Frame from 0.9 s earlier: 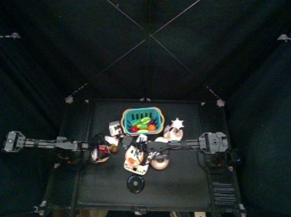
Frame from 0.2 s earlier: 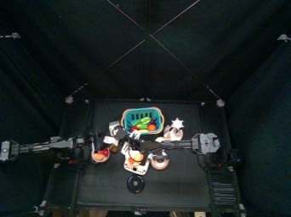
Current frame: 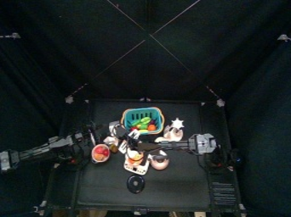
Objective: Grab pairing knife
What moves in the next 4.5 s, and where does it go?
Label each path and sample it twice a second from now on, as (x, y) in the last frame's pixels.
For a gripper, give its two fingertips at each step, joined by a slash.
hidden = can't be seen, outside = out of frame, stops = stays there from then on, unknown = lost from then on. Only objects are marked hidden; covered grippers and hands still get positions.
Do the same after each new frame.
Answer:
robot's left gripper: (108, 126)/(111, 135) (103, 120)/(108, 125) (104, 121)/(110, 126) stops
robot's right gripper: (119, 141)/(125, 135) (115, 138)/(121, 132) (115, 137)/(121, 132) (116, 135)/(121, 131) (117, 135)/(121, 131) (117, 136)/(121, 132) (117, 137)/(121, 133) (117, 139)/(122, 134) (118, 139)/(123, 134) (122, 140)/(126, 136)

